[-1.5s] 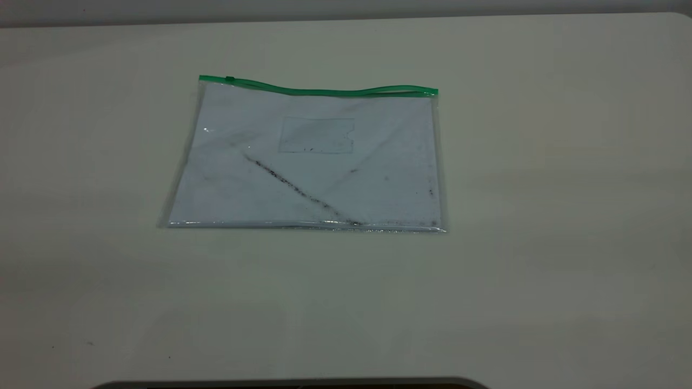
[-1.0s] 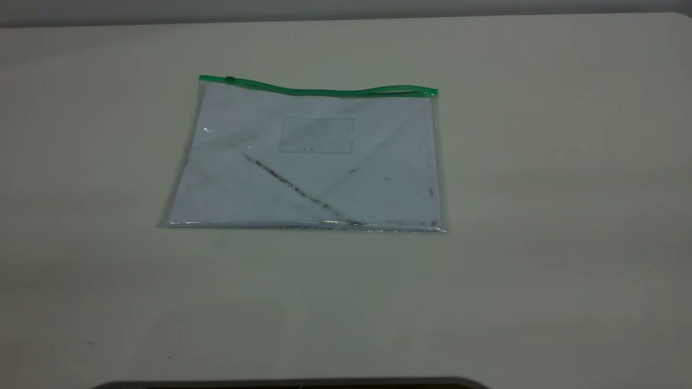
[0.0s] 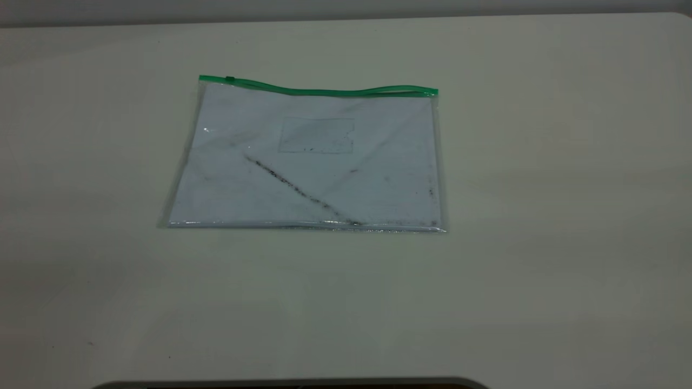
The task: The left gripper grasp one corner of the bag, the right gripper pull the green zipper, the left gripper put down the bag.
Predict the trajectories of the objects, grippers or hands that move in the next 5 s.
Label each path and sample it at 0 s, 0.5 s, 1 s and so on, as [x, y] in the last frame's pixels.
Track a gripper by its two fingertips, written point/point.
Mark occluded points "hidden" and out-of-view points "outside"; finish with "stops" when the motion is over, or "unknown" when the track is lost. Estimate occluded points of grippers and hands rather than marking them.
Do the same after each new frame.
clear plastic bag with green zip strip: [311, 159] [311, 159] [311, 159] [311, 159] [311, 159] [311, 159] [312, 159] [315, 160] [318, 150] [391, 151] [418, 166]
green zipper slider: [230, 80] [230, 80] [230, 80] [230, 80] [230, 80] [230, 80] [231, 78] [236, 67] [253, 32] [356, 6] [397, 17]
robot's left gripper: outside outside outside outside/[50, 1] [135, 49]/[167, 46] [190, 87]/[216, 81] [220, 98]/[242, 89] [234, 108]/[248, 102] [252, 78]/[253, 78] [350, 54]/[351, 55] [391, 63]/[392, 64]
robot's right gripper: outside outside outside [638, 62]/[677, 59] [601, 22]/[637, 24] outside outside outside outside outside outside

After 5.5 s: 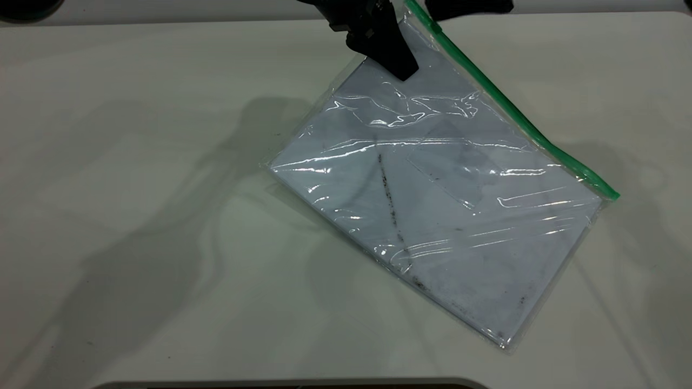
clear plastic bag with green zip strip: [443, 180] [445, 182] [446, 182] [446, 182] [446, 182] [444, 182] [425, 160] [402, 137] [374, 118] [357, 90] [347, 73]
green zipper slider: [436, 27] [439, 29] [439, 29] [437, 29] [437, 32] [436, 40] [437, 28] [441, 21] [447, 47] [469, 87] [485, 128]
robot's left gripper: [415, 73]/[416, 74] [419, 73]/[420, 75] [419, 73]/[419, 75] [419, 73]/[419, 75] [419, 73]/[419, 75] [419, 74]/[419, 75] [417, 63]/[418, 65] [407, 23]/[408, 24] [403, 16]/[403, 18] outside outside
robot's right gripper: [430, 10]/outside [432, 30]/[443, 18] [439, 21]/[447, 12] [427, 25]/[435, 18] [429, 30]/[433, 25] [428, 40]/[429, 39] [430, 41]/[431, 40] [440, 27]/[440, 26] [441, 52]/[442, 51] [468, 89]/[469, 88] [482, 137]/[483, 136]

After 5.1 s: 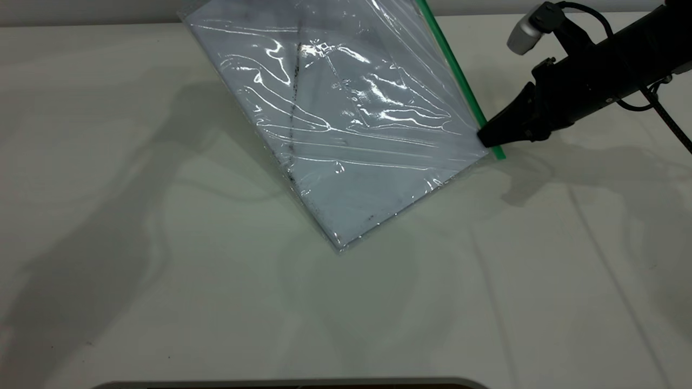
clear plastic bag with green zip strip: [345, 71] [352, 62] [350, 67] [376, 155] [387, 193] stops
green zipper slider: [488, 135] [509, 132] [503, 128] [532, 164] [545, 179] stops
robot's left gripper: outside outside outside [353, 34]/[361, 38] outside outside outside outside outside outside outside
robot's right gripper: [484, 139]/[484, 138] [510, 143]/[511, 142] [510, 117]/[527, 107] outside outside outside outside outside outside outside outside

